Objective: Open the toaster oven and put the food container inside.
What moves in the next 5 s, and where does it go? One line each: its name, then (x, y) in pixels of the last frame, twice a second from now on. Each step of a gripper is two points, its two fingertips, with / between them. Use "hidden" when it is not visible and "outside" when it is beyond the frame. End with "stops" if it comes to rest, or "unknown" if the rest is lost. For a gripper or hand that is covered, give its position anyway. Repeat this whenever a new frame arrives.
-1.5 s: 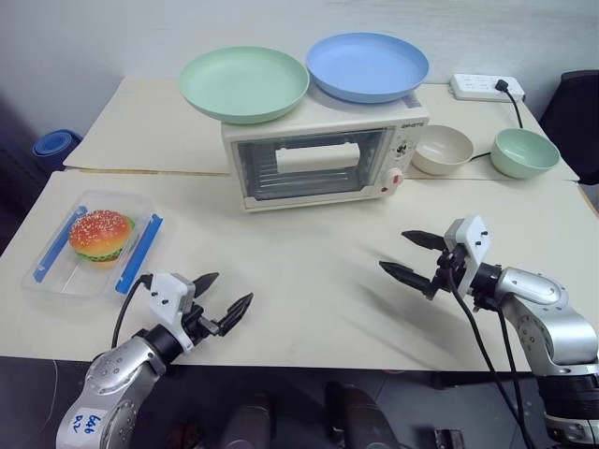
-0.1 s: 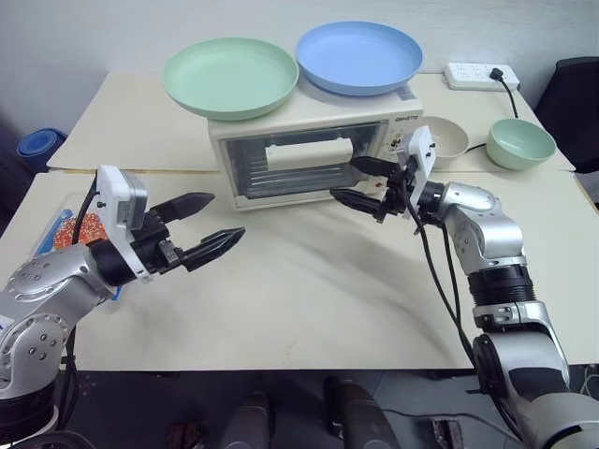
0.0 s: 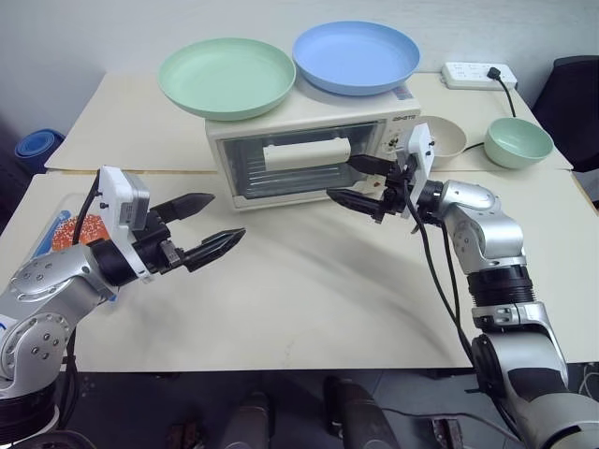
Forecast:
glass toaster oven door with white handle: (299, 164) (295, 163) (292, 162) (290, 163) (298, 181) (306, 199) (307, 222) (303, 237) (304, 237) (312, 236) (312, 236)
left gripper: (214, 195)/(245, 229) (212, 191)/(243, 225) (209, 187)/(241, 220) (205, 184)/(238, 216) (220, 190)/(242, 211) (236, 196)/(246, 207) (244, 221)/(248, 224) (193, 266)/(207, 260) (77, 296)/(115, 270) (34, 297)/(42, 296) (51, 262)/(62, 265)
right gripper: (346, 160)/(326, 191) (344, 157)/(324, 188) (341, 153)/(322, 185) (338, 152)/(317, 187) (346, 181)/(327, 214) (354, 210)/(337, 242) (383, 234)/(367, 267) (381, 218)/(371, 258) (342, 206)/(341, 249) (332, 210)/(334, 254) (341, 219)/(337, 261)

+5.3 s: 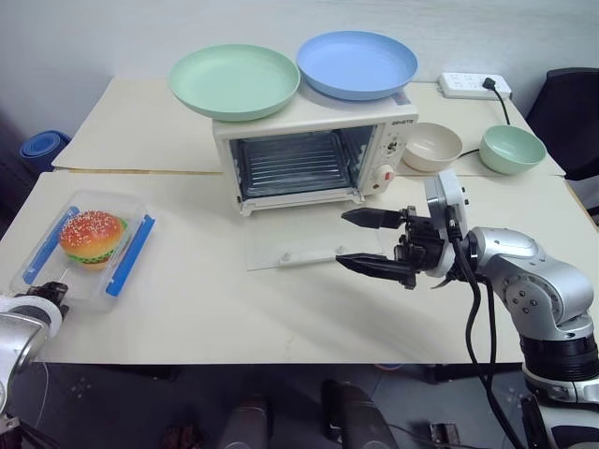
glass toaster oven door with white handle: (312, 236) (312, 236) (315, 235) (315, 235) (316, 235) (313, 235) (311, 235) (310, 235) (308, 235) (304, 236) (300, 207)
clear food container with blue clips holding a burger: (85, 247) (105, 251) (219, 231) (277, 216) (293, 221) (290, 223) (291, 206) (293, 184) (292, 162) stops
left gripper: (58, 283)/(65, 286) (62, 269)/(69, 267) (169, 226)/(171, 230) (227, 204)/(228, 210) (237, 187)/(239, 192) (202, 160)/(207, 164) (212, 161)/(216, 164) (234, 169)/(238, 173) (246, 172)/(250, 176) (220, 198)/(225, 202) (191, 195)/(202, 211)
right gripper: (341, 216)/(335, 257) (353, 213)/(347, 253) (375, 220)/(365, 259) (388, 226)/(373, 263) (393, 222)/(376, 257) (384, 229)/(372, 258) (360, 215)/(351, 235) (333, 194)/(327, 205) (312, 177)/(308, 181) (336, 200)/(332, 205) (358, 187)/(355, 191)

